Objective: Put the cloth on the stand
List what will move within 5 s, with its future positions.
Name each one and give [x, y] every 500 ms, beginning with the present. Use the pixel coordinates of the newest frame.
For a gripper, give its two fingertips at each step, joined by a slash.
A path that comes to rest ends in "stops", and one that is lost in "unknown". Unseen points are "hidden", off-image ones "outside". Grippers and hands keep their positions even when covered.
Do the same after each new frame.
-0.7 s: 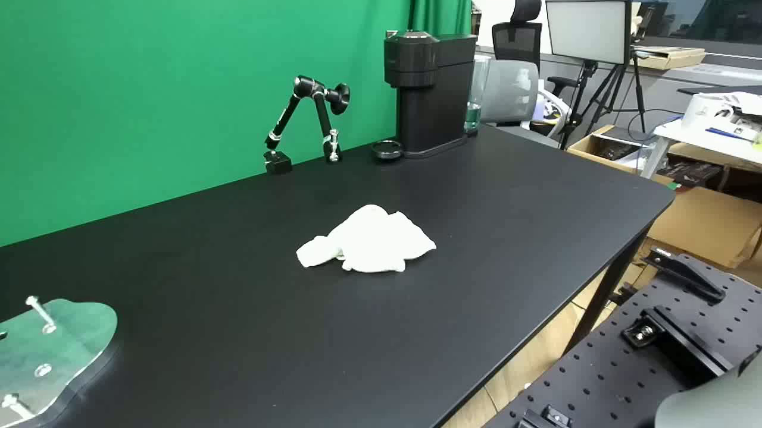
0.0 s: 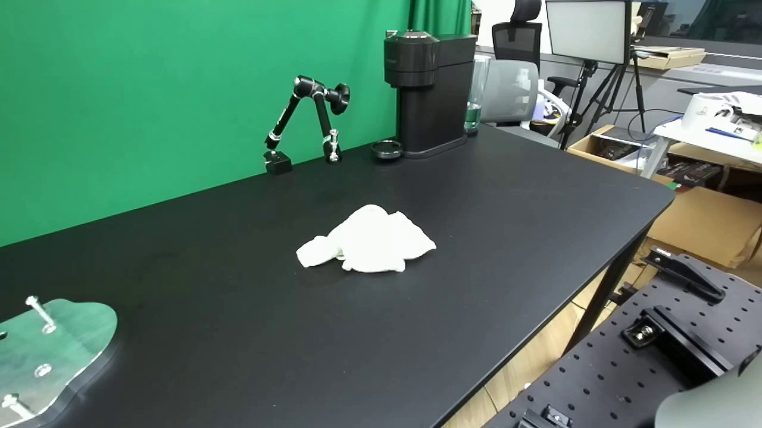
gripper: outside outside [493, 77]/[450, 86] [431, 151]/[373, 183] [388, 225]/[328, 276] [396, 223]/[344, 275] [425, 208]/[382, 254] [448, 243]/[408, 287] [445, 249]/[406, 293] [424, 229]/[381, 267] [408, 195]/[364, 223]

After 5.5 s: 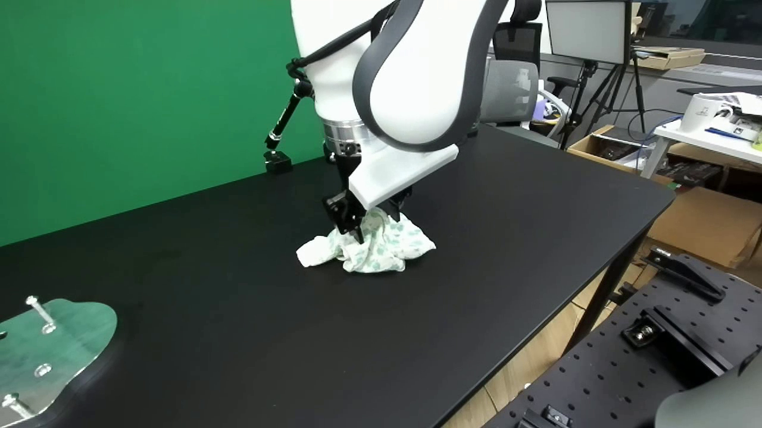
white patterned cloth: [369, 243] [367, 244] [355, 228] [348, 183] [349, 133] [351, 124] [357, 145] [352, 157] [346, 168] [343, 182] [341, 184]
gripper: [393, 217]/[360, 237] [375, 230]/[364, 238] [358, 208]/[358, 208] [342, 120]/[341, 120] [344, 65]/[343, 65] [338, 55]/[337, 56] [340, 91]/[340, 91] [324, 105]/[324, 106] [322, 114]/[320, 116] [339, 110]/[313, 123] [340, 111]/[295, 141]

